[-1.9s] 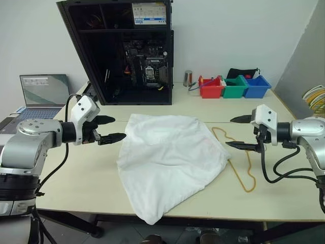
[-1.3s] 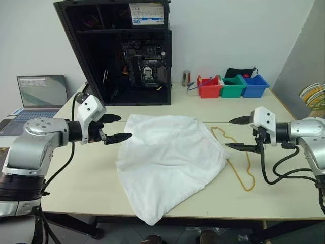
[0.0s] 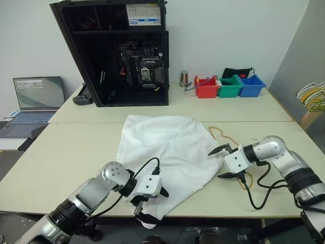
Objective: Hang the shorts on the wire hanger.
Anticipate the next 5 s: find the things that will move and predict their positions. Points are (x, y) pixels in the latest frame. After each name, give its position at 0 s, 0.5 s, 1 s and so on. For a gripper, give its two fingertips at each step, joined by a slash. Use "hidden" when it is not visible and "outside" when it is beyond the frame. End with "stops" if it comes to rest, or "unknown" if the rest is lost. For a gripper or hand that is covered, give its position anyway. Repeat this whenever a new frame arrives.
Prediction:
white shorts: (166, 160) (163, 162) (160, 162) (162, 160) (160, 161) (158, 162) (159, 161) (161, 160) (161, 156) (164, 156) (171, 156)
left gripper: (169, 196)/(160, 223) (163, 197)/(158, 212) (149, 191)/(148, 194) (130, 165)/(130, 167) (132, 151)/(132, 156) (119, 141)/(123, 151) (123, 137)/(126, 145) (132, 135)/(133, 138) (136, 142)/(136, 146) (132, 170)/(132, 180) (131, 184)/(133, 198)
right gripper: (208, 155)/(217, 176) (210, 159)/(215, 171) (211, 166)/(213, 169) (210, 178)/(211, 181) (203, 173)/(206, 178) (202, 169)/(207, 180) (205, 173)/(208, 182) (208, 179)/(209, 183) (207, 181)/(207, 187) (205, 176)/(208, 187) (204, 169)/(207, 185)

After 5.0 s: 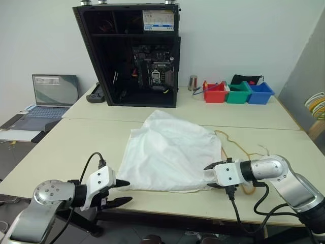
white shorts: (171, 156) (167, 158) (165, 158) (164, 157) (164, 163) (151, 100) (139, 92) (148, 126) (154, 144) (158, 158) (158, 159)
yellow wire hanger: (241, 159) (238, 158) (236, 158) (233, 157) (233, 156) (225, 151) (213, 149) (214, 150) (220, 151) (225, 153) (226, 154)
left gripper: (131, 184)/(133, 198) (126, 185)/(128, 199) (126, 184)/(127, 196) (125, 183)/(125, 188) (118, 192)/(118, 195) (101, 78)/(101, 81) (87, 74)/(87, 77) (93, 136)/(94, 139) (100, 167)/(102, 172) (105, 193)/(108, 199) (106, 192)/(108, 198)
right gripper: (204, 169)/(207, 185) (204, 175)/(208, 191) (206, 179)/(208, 191) (207, 181)/(208, 188) (213, 182)/(213, 187) (197, 95)/(197, 98) (184, 99)/(184, 102) (186, 142)/(186, 145) (195, 162)/(195, 167) (202, 178)/(202, 183) (204, 185)/(204, 190)

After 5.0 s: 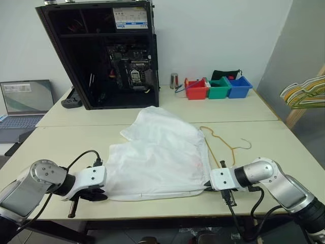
white shorts: (158, 159) (157, 162) (147, 164) (146, 164) (147, 164) (148, 163) (141, 167) (139, 168) (138, 169) stops
yellow wire hanger: (226, 154) (226, 154) (218, 151) (216, 151) (221, 148) (231, 143) (216, 106) (182, 107) (181, 108) stops
left gripper: (106, 192)/(108, 198) (107, 185)/(103, 202) (155, 137)/(158, 151) (165, 137)/(168, 151) (165, 138)/(169, 152) (163, 134)/(168, 148) (145, 80)/(151, 91) (155, 100)/(160, 113) (155, 112)/(159, 122) (155, 124)/(157, 130) (154, 125)/(155, 129)
right gripper: (204, 185)/(204, 190) (210, 179)/(216, 199) (234, 161)/(228, 173) (233, 160)/(224, 168) (233, 161)/(227, 166) (239, 159)/(237, 162) (243, 116)/(242, 119) (211, 101)/(210, 104) (209, 102)/(209, 104) (207, 102)/(207, 105) (207, 103)/(207, 108)

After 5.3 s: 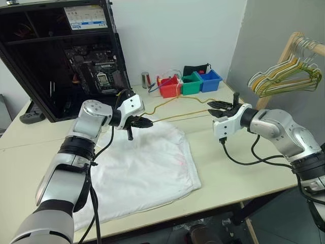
white shorts: (136, 170) (136, 169) (136, 170) (136, 170) (136, 170) (136, 170) (145, 168) (154, 166) (159, 164) (160, 163) (159, 161)
yellow wire hanger: (178, 106) (179, 110) (184, 117) (184, 117) (183, 115) (182, 116) (211, 143) (240, 170) (253, 183) (238, 176) (223, 165)
left gripper: (153, 122)/(153, 125) (149, 116)/(149, 118) (154, 115)/(154, 117) (156, 110)/(156, 117) (157, 104)/(158, 117) (155, 95)/(158, 116) (153, 118)/(159, 139) (151, 140)/(160, 163) (150, 151)/(160, 175) (150, 148)/(159, 172) (150, 148)/(159, 172)
right gripper: (207, 103)/(208, 110) (215, 110)/(213, 124) (216, 110)/(213, 124) (215, 112)/(214, 123) (215, 116)/(215, 122) (216, 123)/(216, 125) (243, 166)/(243, 169) (269, 210)/(270, 213) (276, 234)/(277, 237) (253, 229)/(253, 232) (231, 213)/(231, 215)

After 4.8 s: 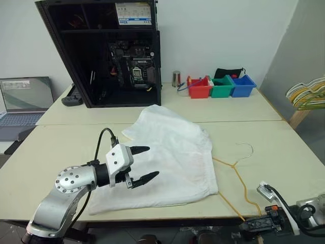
white shorts: (159, 162) (159, 159) (160, 158) (160, 156) (159, 156) (161, 153) (152, 140) (147, 147) (140, 151) (136, 153) (136, 153)
yellow wire hanger: (226, 173) (219, 156) (218, 149) (216, 142) (217, 152) (214, 133) (190, 96) (178, 104) (174, 108) (171, 111) (170, 110)
left gripper: (150, 148)/(159, 172) (150, 148)/(159, 172) (151, 148)/(159, 173) (151, 148)/(159, 173) (151, 147)/(160, 172) (150, 147)/(159, 173) (146, 81)/(154, 107) (147, 82)/(148, 106) (151, 92)/(150, 113) (151, 105)/(151, 110) (154, 106)/(154, 111)
right gripper: (239, 226)/(240, 229) (221, 196)/(222, 198) (218, 184)/(219, 186) (213, 173)/(214, 175) (217, 184)/(218, 186) (209, 162)/(209, 164) (207, 129)/(207, 131) (205, 126)/(205, 128) (206, 122)/(206, 124) (205, 120)/(205, 123) (204, 118)/(204, 123)

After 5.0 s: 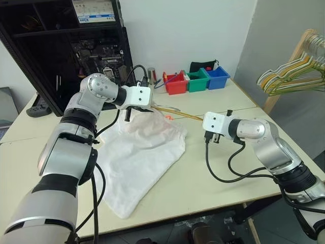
white shorts: (136, 153) (136, 155) (131, 157) (133, 158) (133, 159) (140, 161) (148, 163) (152, 164) (154, 165) stops
yellow wire hanger: (170, 110) (172, 124) (160, 104) (153, 99) (155, 99) (155, 110) (154, 130) (154, 134) (155, 133) (156, 135) (155, 136)
left gripper: (154, 106)/(154, 111) (149, 116)/(149, 121) (138, 119)/(139, 121) (131, 119)/(132, 121) (132, 119)/(133, 121) (133, 131)/(134, 133) (132, 145)/(133, 146) (132, 146)/(133, 148) (135, 144)/(136, 145) stops
right gripper: (204, 118)/(204, 123) (223, 107)/(218, 131) (207, 138)/(201, 149) (181, 135)/(177, 137) (172, 137)/(170, 139) (189, 136)/(187, 137) (200, 132)/(198, 137) (204, 134)/(202, 140) (207, 137)/(205, 142) stops

